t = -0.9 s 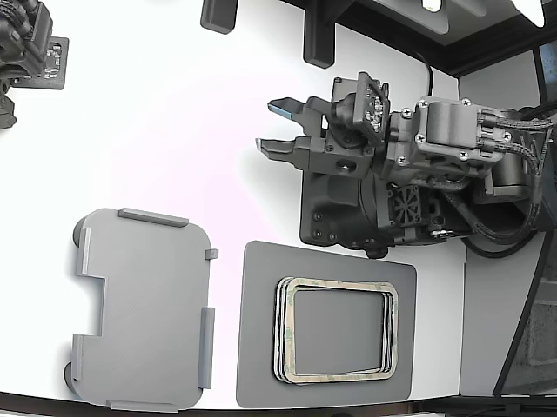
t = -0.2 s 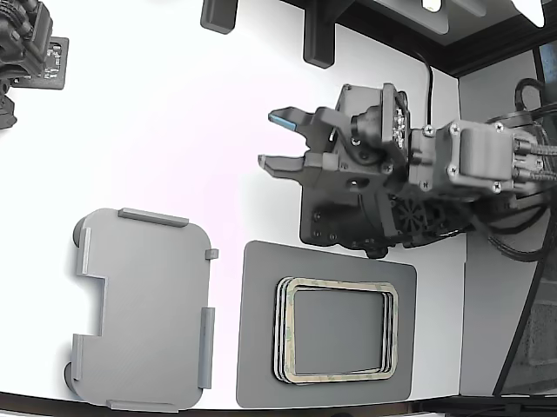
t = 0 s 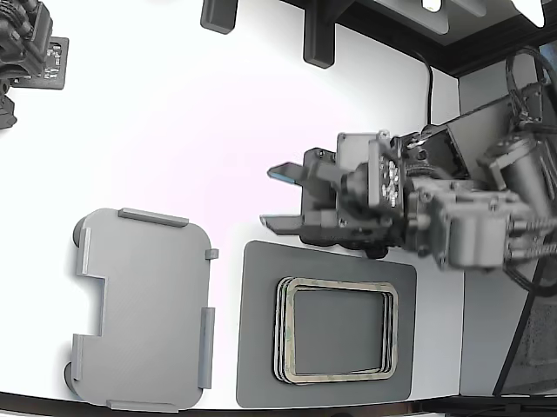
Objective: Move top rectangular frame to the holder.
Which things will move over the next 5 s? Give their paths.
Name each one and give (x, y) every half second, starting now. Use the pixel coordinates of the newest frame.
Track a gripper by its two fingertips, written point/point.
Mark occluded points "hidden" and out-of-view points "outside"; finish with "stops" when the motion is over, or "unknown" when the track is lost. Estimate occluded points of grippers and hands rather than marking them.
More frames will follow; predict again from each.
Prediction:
rectangular frame with tan adhesive backing: (342, 331) (342, 331) (342, 331) (342, 331) (342, 331) (342, 331) (342, 331) (342, 331) (344, 332) (334, 338) (251, 357)
right gripper: (269, 173)/(261, 220) (311, 330)/(335, 334) (320, 297)/(334, 313) (315, 284)/(326, 302) (316, 280)/(326, 298) (316, 278)/(324, 294) (315, 278)/(321, 292) (314, 280)/(318, 286) (317, 280)/(319, 285) (316, 283)/(318, 288) (279, 296)/(278, 301)

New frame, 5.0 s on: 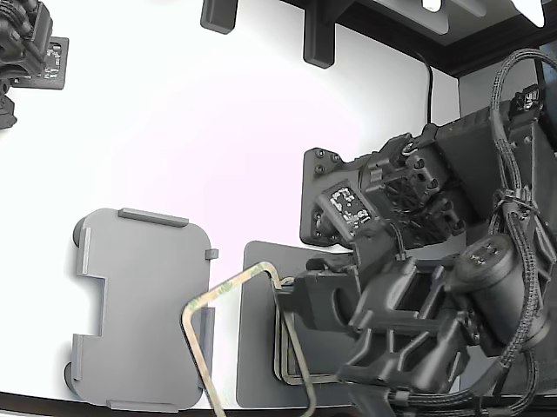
rectangular frame with tan adhesive backing: (251, 357) (178, 319) (147, 318) (139, 314) (145, 310) stops
right gripper: (279, 296)/(278, 301) (229, 267)/(226, 269) (199, 270)/(196, 272) (192, 268)/(188, 271) (199, 264)/(195, 267) (202, 263)/(196, 265) (201, 263)/(191, 261) (202, 255)/(184, 253) (215, 169)/(190, 196) (271, 84)/(259, 127) (265, 109)/(255, 147)

